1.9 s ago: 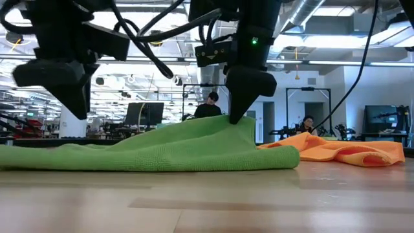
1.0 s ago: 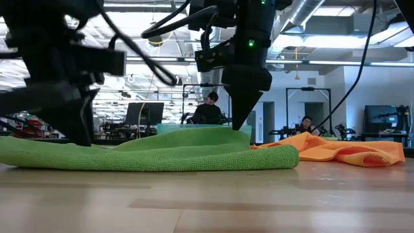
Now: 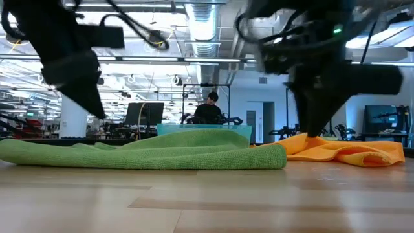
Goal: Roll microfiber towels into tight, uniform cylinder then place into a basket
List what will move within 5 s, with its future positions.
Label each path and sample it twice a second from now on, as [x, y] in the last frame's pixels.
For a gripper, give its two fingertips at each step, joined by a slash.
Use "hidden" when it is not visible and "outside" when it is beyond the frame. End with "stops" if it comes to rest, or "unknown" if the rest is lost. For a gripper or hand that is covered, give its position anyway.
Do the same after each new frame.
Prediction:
green microfiber towel: [148, 153] [148, 153] [148, 153] [148, 153] [162, 158] [175, 161] [175, 161] [170, 160] [166, 159] [162, 156] [162, 156]
robot's left gripper: [102, 111]/[103, 114] [116, 120]/[119, 122] [125, 132]/[126, 134] [117, 147]/[118, 149] [122, 144]/[123, 147] [127, 140]/[129, 143] [133, 120]/[132, 121] [129, 148]/[123, 149] [111, 155]/[109, 157] [125, 131]/[127, 135] [188, 111]/[190, 111]
robot's right gripper: [309, 138]/[302, 132] [244, 73]/[245, 77] [222, 123]/[223, 123] [238, 152]/[238, 152] [281, 170]/[277, 171] [308, 165]/[299, 170] [324, 129]/[312, 131] [300, 114]/[299, 110] [325, 156]/[327, 152] [349, 151]/[355, 146] [312, 106]/[317, 106]

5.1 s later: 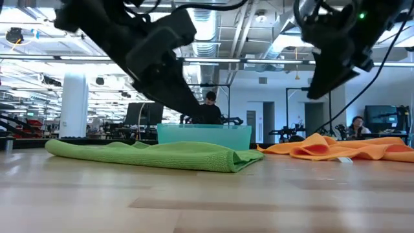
green microfiber towel: [162, 156] [154, 159] [122, 171] [120, 170] [120, 170] [143, 167] [159, 167] stops
robot's left gripper: [202, 113]/[204, 113] [207, 162]/[206, 165] [96, 153]/[69, 155] [122, 122]/[114, 130] [136, 136]/[131, 143] [168, 154]/[165, 160] [209, 148]/[206, 154] [190, 106]/[186, 108] [155, 55]/[149, 52] outside outside
robot's right gripper: [307, 98]/[312, 99] [300, 97]/[306, 97] [299, 96]/[305, 97] [299, 95]/[304, 96] [299, 95]/[304, 96] [299, 95]/[304, 96] [296, 97]/[301, 98] [297, 97]/[303, 98] [284, 80]/[287, 82] outside/[265, 2] outside

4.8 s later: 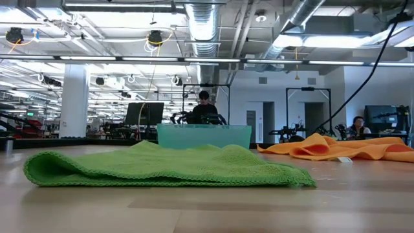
green microfiber towel: [160, 167] [160, 167] [160, 167] [160, 167] [163, 167] [169, 166] [177, 165] [178, 163] [177, 162] [191, 125] [207, 100]
robot's left gripper: outside outside [143, 33]/[131, 30] [89, 117]/[39, 121] [72, 162]/[11, 180] [85, 162]/[36, 181] [99, 156]/[63, 171] [97, 155]/[84, 161] [98, 154]/[96, 154] [74, 119]/[72, 119] outside
robot's right gripper: outside outside/[247, 0] outside [249, 72]/[227, 70] [262, 142]/[235, 129] [294, 179]/[263, 161] [305, 191]/[272, 172] [293, 191]/[274, 179] [280, 187]/[278, 185] [309, 142]/[308, 142] outside

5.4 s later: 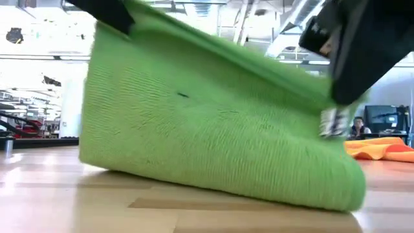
green microfiber towel: [213, 124] [208, 131] [203, 137] [197, 144] [204, 154] [204, 155] [204, 155] [203, 155] [197, 153] [192, 152] [192, 152]
robot's left gripper: [129, 25]/[128, 25] [149, 85]/[149, 85] [156, 91]/[156, 91] [155, 90]/[152, 95] [142, 90]/[140, 96] [148, 93]/[145, 98] [153, 94]/[149, 98] [158, 136]/[152, 140] [151, 147]/[145, 153] [170, 131]/[168, 137] [198, 114]/[197, 118]
robot's right gripper: [356, 107]/[353, 108] [302, 130]/[302, 130] [285, 139]/[285, 139] [275, 136]/[275, 136] [272, 137]/[272, 137] [263, 132]/[265, 127] [302, 124]/[300, 118] [311, 82]/[308, 77] [291, 28]/[294, 27] stops

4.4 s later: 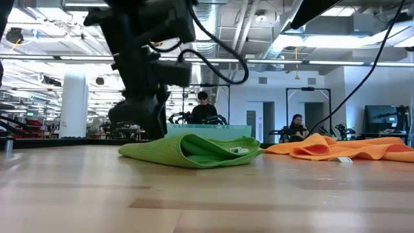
robot's left gripper: [166, 130]/[163, 136] [200, 111]/[198, 115] [186, 150]/[182, 157] [164, 138]/[157, 146] [160, 85]/[161, 90] [189, 139]/[192, 141] [215, 145]/[216, 150] [198, 89]/[198, 92] [136, 75]/[126, 80] [149, 117]/[139, 128] [154, 141]/[140, 160]
robot's right gripper: [294, 28]/[296, 27] [293, 27]/[296, 27] [290, 28]/[293, 27] [290, 41]/[293, 40] [295, 43]/[297, 42] [287, 45]/[290, 45] [286, 45]/[290, 45] [292, 46]/[294, 45] [286, 61]/[283, 58] [257, 104]/[252, 96] [243, 112]/[239, 104]

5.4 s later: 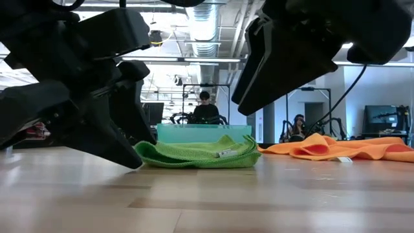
green microfiber towel: [197, 154] [197, 154] [199, 153] [199, 153] [193, 153] [187, 153] [184, 152] [182, 152] [180, 152] [183, 149] [179, 148]
robot's left gripper: [154, 142]/[138, 162] [150, 126]/[131, 150] [162, 140]/[149, 160] [159, 148]/[150, 160] [153, 154]/[152, 155] [139, 151]/[139, 151] [138, 149]/[138, 149] [134, 152]/[133, 152] [135, 151]/[134, 151] [142, 140]/[142, 140] [120, 146]/[120, 146]
robot's right gripper: [241, 114]/[235, 102] [240, 115]/[234, 102] [241, 117]/[234, 105] [253, 126]/[243, 113] [242, 122]/[235, 110] [234, 115]/[226, 104] [238, 148]/[228, 130] [240, 172]/[232, 153] [228, 171]/[223, 154] [224, 173]/[224, 169] [227, 170]/[226, 170]

